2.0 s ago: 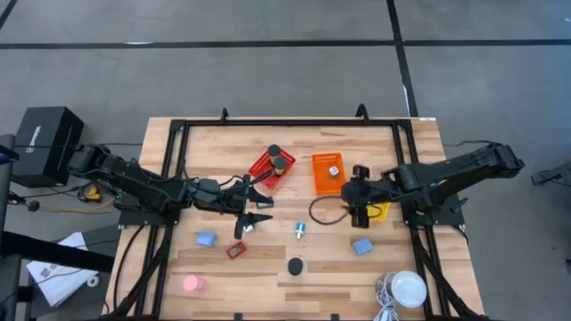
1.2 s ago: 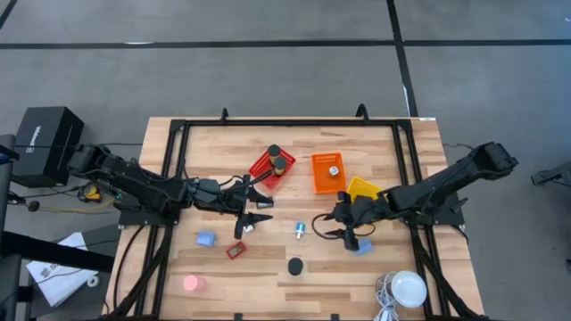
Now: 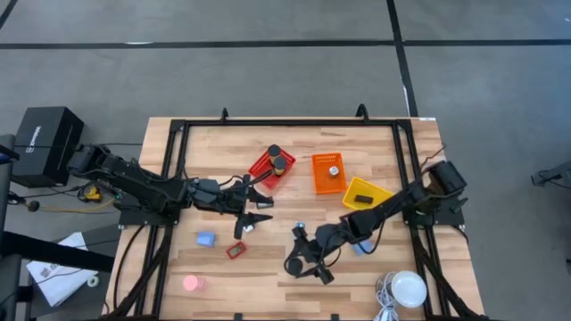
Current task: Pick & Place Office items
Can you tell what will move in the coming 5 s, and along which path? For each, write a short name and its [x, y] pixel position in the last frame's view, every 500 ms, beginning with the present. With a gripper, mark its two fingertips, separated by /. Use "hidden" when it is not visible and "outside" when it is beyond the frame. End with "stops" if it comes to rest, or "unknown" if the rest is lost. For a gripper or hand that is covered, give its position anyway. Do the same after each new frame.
black-topped stamp: [295, 266] [295, 266] [295, 266] [294, 266] [294, 266] [294, 262] [288, 233] [284, 209] [283, 209] [280, 206] [278, 204]
small black and grey case: [264, 203] [264, 203] [264, 203] [264, 203] [264, 203] [264, 203] [263, 202] [254, 191] stops
robot's left gripper: [274, 203]/[273, 217] [274, 203]/[273, 217] [274, 203]/[273, 217] [274, 203]/[273, 217] [274, 203]/[273, 217] [274, 203]/[273, 217] [269, 197]/[267, 211] [264, 195]/[262, 209] stops
robot's right gripper: [295, 278]/[287, 262] [294, 275]/[286, 259] [295, 276]/[287, 261] [296, 277]/[288, 261] [296, 276]/[288, 262] [295, 274]/[288, 261] [286, 238]/[281, 223] [283, 197]/[281, 189] [283, 203]/[283, 189] [281, 211]/[287, 202] [273, 212]/[279, 201]

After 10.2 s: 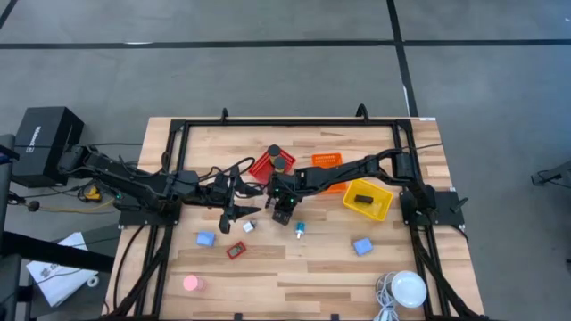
black-topped stamp: [277, 204] [277, 202] hidden hidden hidden hidden hidden hidden hidden hidden [260, 169]
robot's right gripper: [276, 211]/[278, 205] [274, 206]/[276, 200] [263, 193]/[264, 187] [255, 172]/[257, 166] [252, 168]/[255, 163] [252, 166]/[255, 161] [252, 165]/[255, 160] [251, 167]/[257, 157] [251, 168]/[257, 158] [267, 171]/[272, 160] [280, 169]/[285, 158]

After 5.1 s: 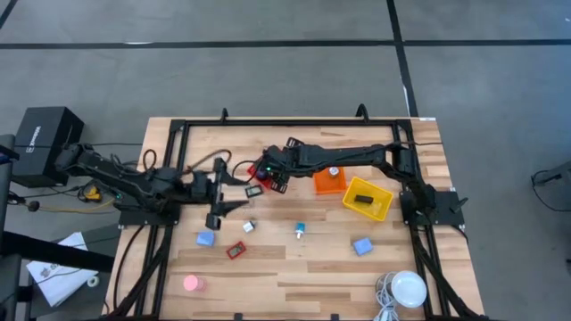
robot's left gripper: [251, 183]/[250, 199] [236, 169]/[235, 185] [237, 170]/[237, 186] stops
robot's right gripper: [278, 169]/[283, 158] [283, 160]/[288, 148] [312, 169]/[317, 157] [336, 191]/[338, 180] [348, 216]/[346, 206] [349, 223]/[348, 214] [337, 226]/[335, 214] [323, 228]/[322, 211] [308, 237]/[302, 221] [305, 233]/[294, 222] [305, 229]/[293, 220]

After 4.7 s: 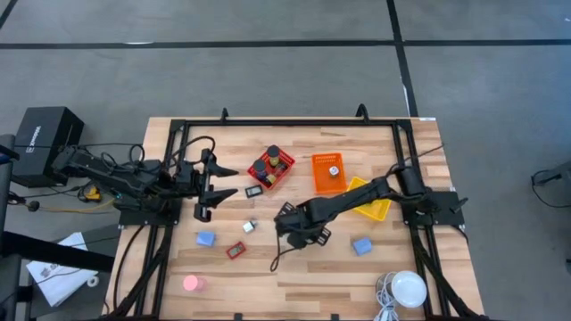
robot's right gripper: [306, 231]/[293, 222] [304, 234]/[294, 222] [301, 233]/[293, 221] [300, 228]/[296, 221] [308, 215]/[305, 208] [324, 180]/[324, 173] [329, 172]/[330, 165] [326, 174]/[327, 161] [332, 175]/[332, 164] [337, 180]/[338, 173] [358, 213]/[361, 206]

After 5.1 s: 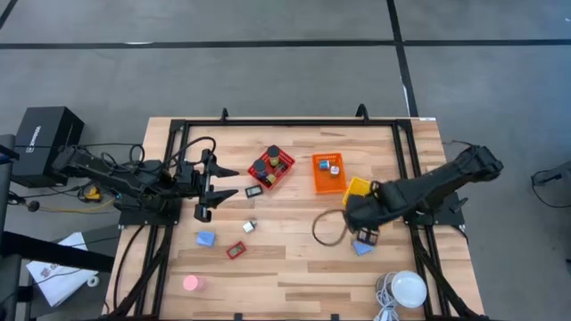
robot's left gripper: [240, 174]/[239, 190] [240, 174]/[239, 189] [240, 174]/[238, 189] [248, 180]/[247, 194] [270, 192]/[270, 207] [260, 187]/[264, 201] [244, 185]/[249, 196] [242, 185]/[248, 197] [247, 185]/[252, 198] [252, 191]/[254, 199] [256, 195]/[258, 203]
robot's right gripper: [364, 219]/[366, 212] [379, 235]/[379, 228] [383, 245]/[380, 239] [363, 238]/[362, 233] [352, 229]/[351, 224] [331, 204]/[331, 196] [322, 207]/[322, 193] stops

